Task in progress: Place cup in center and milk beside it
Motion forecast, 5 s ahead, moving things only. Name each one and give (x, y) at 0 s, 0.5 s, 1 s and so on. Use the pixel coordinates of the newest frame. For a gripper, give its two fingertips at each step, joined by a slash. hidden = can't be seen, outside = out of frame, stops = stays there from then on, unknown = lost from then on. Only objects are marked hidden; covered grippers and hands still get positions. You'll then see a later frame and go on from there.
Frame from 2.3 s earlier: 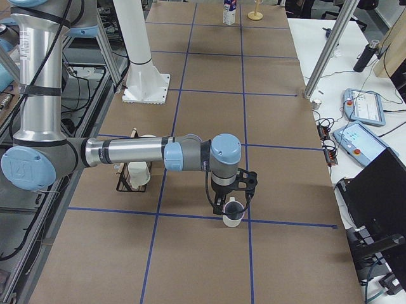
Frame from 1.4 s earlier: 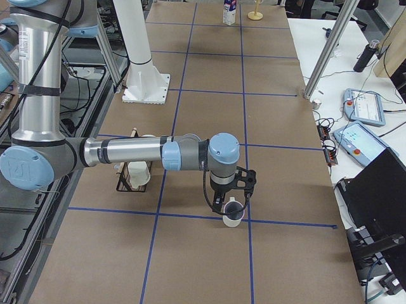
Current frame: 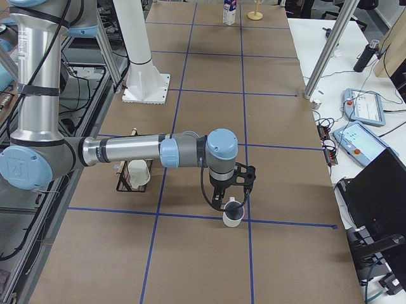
white cup with dark interior: (233, 214) (233, 214) (233, 214) (233, 214) (233, 214) (233, 214) (233, 214) (233, 214) (247, 194) (262, 172) (272, 124)
right gripper: (216, 209)/(218, 205) (217, 212)/(219, 208) (220, 217)/(222, 213) (232, 236)/(233, 231) (237, 234)/(238, 229) (238, 233)/(238, 228) (236, 233)/(236, 228) (234, 232)/(234, 228) (249, 210)/(249, 206) (266, 186)/(265, 181) (276, 132)/(274, 128)

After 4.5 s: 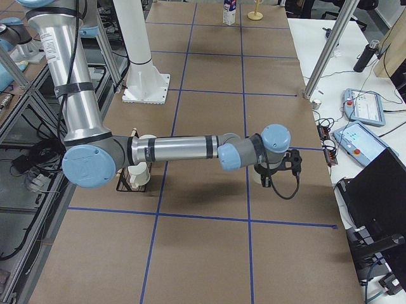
white cup with dark interior: (262, 173) (272, 125) (254, 107) (239, 96) (238, 90) (240, 90) (241, 93) stops
right gripper: (266, 187)/(265, 182) (276, 133)/(274, 129) (254, 111)/(254, 108) (237, 100)/(239, 97) (235, 93)/(237, 91) (237, 92)/(239, 89) (238, 92)/(240, 89) (238, 92)/(240, 90) (241, 89)/(244, 87) (246, 94)/(248, 92) (249, 100)/(251, 98)

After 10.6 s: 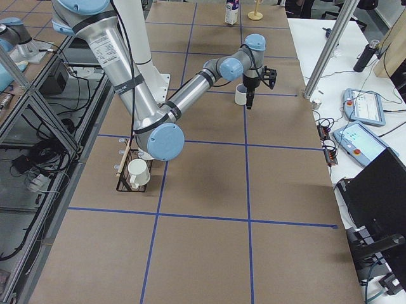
blue and white milk carton: (232, 11) (242, 8) (246, 21) (246, 41) (243, 55) (241, 69) (240, 75) stops
right gripper: (249, 110)/(249, 107) (252, 117)/(253, 114) (256, 125)/(258, 122) (258, 131)/(261, 128) (258, 132)/(260, 129) (257, 133)/(260, 131) (256, 134)/(259, 132) (254, 137)/(257, 134) (250, 150)/(253, 148) (245, 165)/(248, 162) (239, 185)/(242, 182)
left gripper: outside outside outside (249, 25)/(251, 28) (246, 38)/(249, 42) (244, 52)/(246, 55) (242, 58)/(246, 60) (241, 50)/(245, 54) outside outside outside

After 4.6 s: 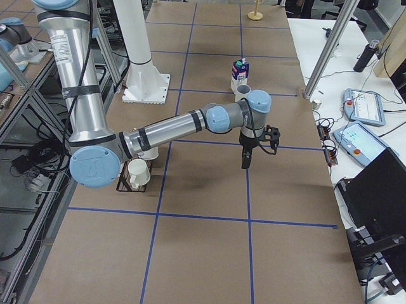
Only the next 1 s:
right gripper: (244, 169)/(247, 166) (238, 191)/(240, 187) (231, 213)/(233, 209)

